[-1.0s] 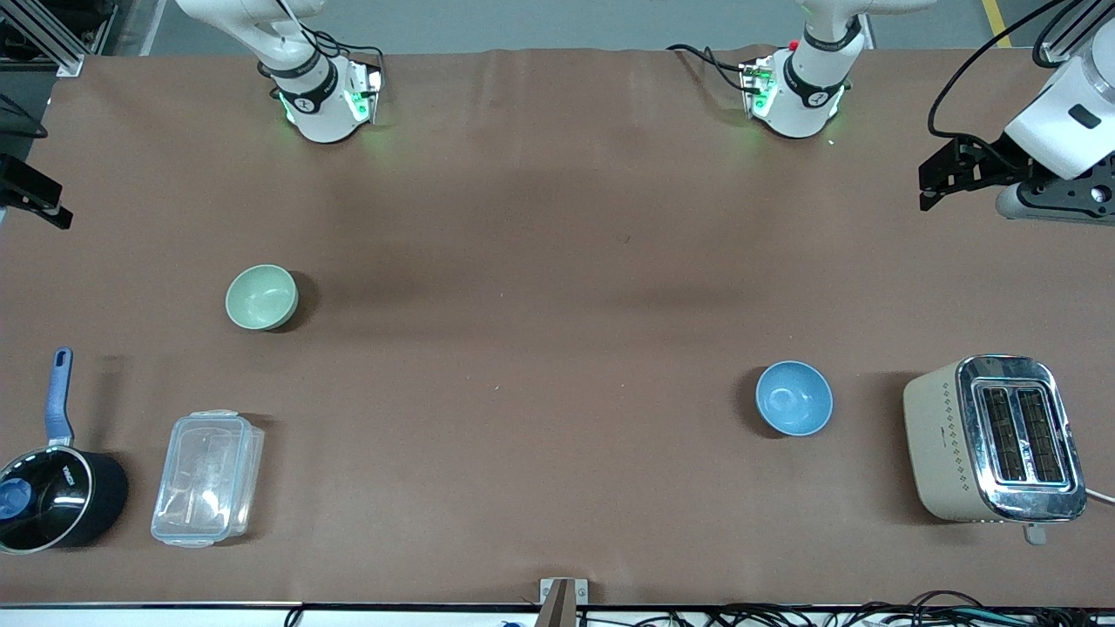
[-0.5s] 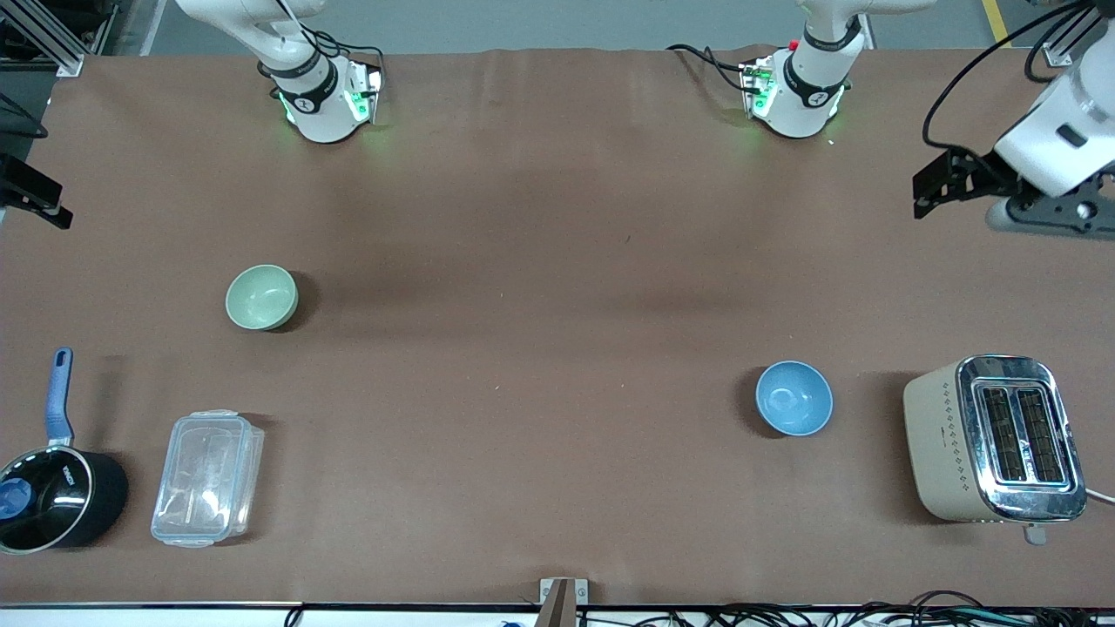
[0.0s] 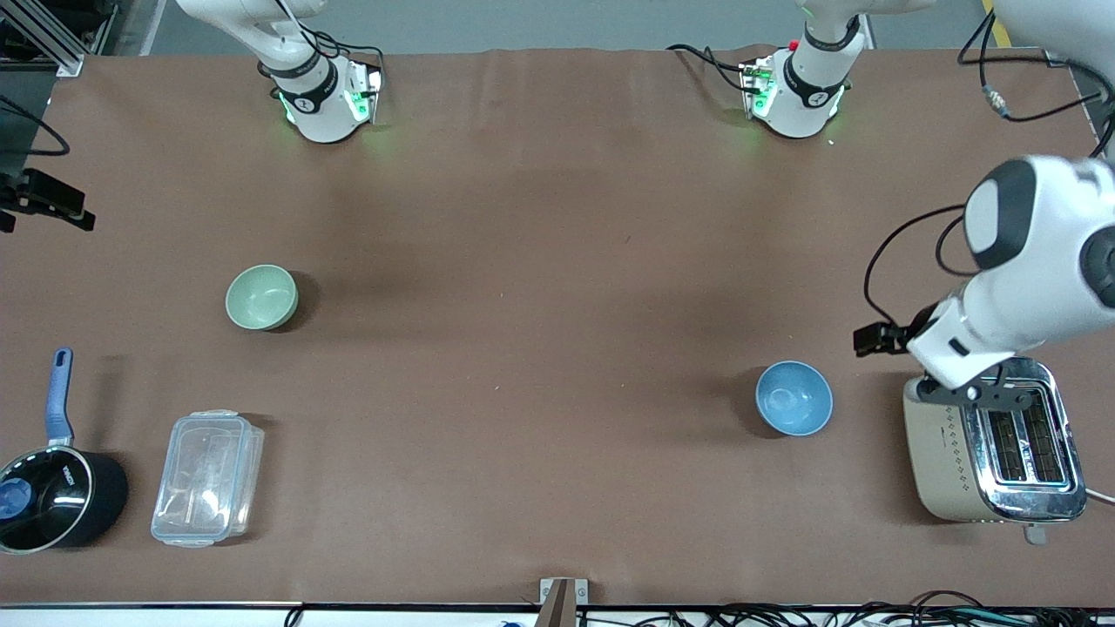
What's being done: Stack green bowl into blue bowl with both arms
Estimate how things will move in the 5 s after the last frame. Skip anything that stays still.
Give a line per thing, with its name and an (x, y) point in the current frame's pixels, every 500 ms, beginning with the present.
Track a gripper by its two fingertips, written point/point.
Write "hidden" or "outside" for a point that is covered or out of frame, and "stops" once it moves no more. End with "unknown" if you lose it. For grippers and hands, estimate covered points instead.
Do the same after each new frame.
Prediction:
green bowl: (261, 298) (261, 298) (261, 298) (261, 298) (261, 298) (264, 302) (320, 307) (438, 302) (505, 305) (546, 311) (547, 311)
blue bowl: (794, 399) (794, 399) (792, 399) (742, 391) (655, 378) (571, 341) (544, 329) stops
robot's left gripper: (860, 352)/(921, 357) (822, 391)/(871, 395) (808, 404)/(834, 407) (815, 412)/(818, 412) (712, 395)/(715, 395) (597, 338)/(599, 338) (568, 328)/(572, 328) (582, 358)/(618, 357) (757, 364)/(820, 360) (833, 320)/(903, 317) (896, 302)/(970, 303)
robot's right gripper: (17, 226)/(91, 224) (109, 278)/(165, 277) (180, 302)/(228, 301) (201, 312)/(246, 312) (219, 310)/(246, 310) (232, 309)/(235, 309) (258, 315)/(261, 315) (407, 297)/(410, 298) (505, 306)/(508, 306) stops

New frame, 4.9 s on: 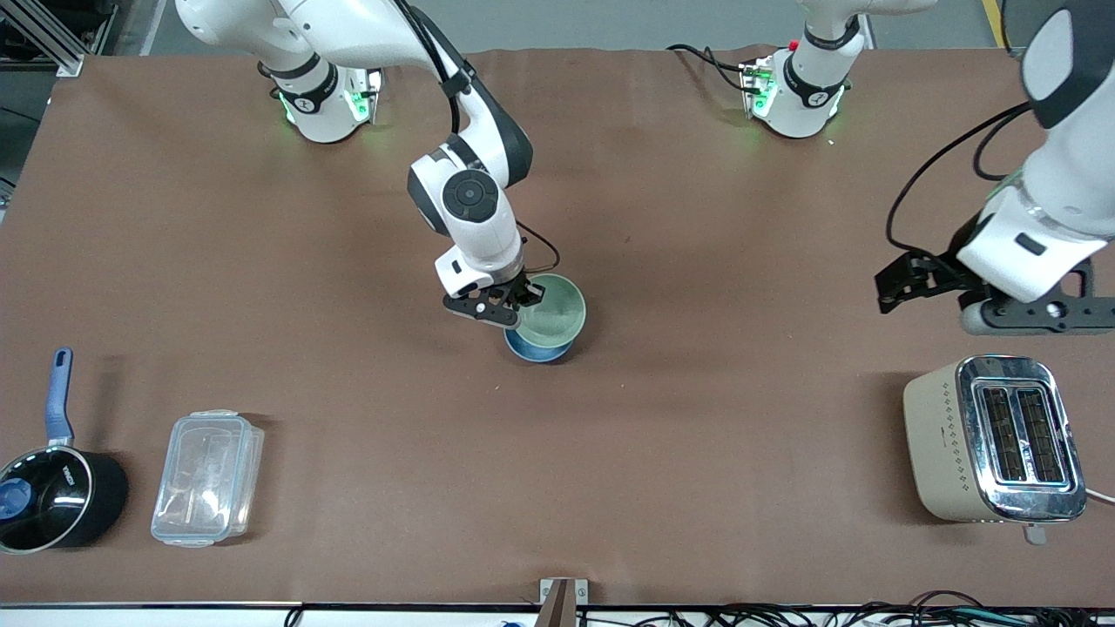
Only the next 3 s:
robot's left gripper: (884, 307)/(957, 307) (925, 283)/(1003, 286) (935, 232)/(1015, 236) (932, 221)/(1010, 225) (928, 220)/(1005, 225) (930, 220)/(1008, 224) (938, 221)/(1015, 223)
robot's right gripper: (514, 305)/(516, 306) (513, 308)/(515, 308) (506, 314)/(509, 314) (493, 315)/(520, 323) (368, 329)/(422, 341) (142, 275)/(209, 285) outside/(50, 239)

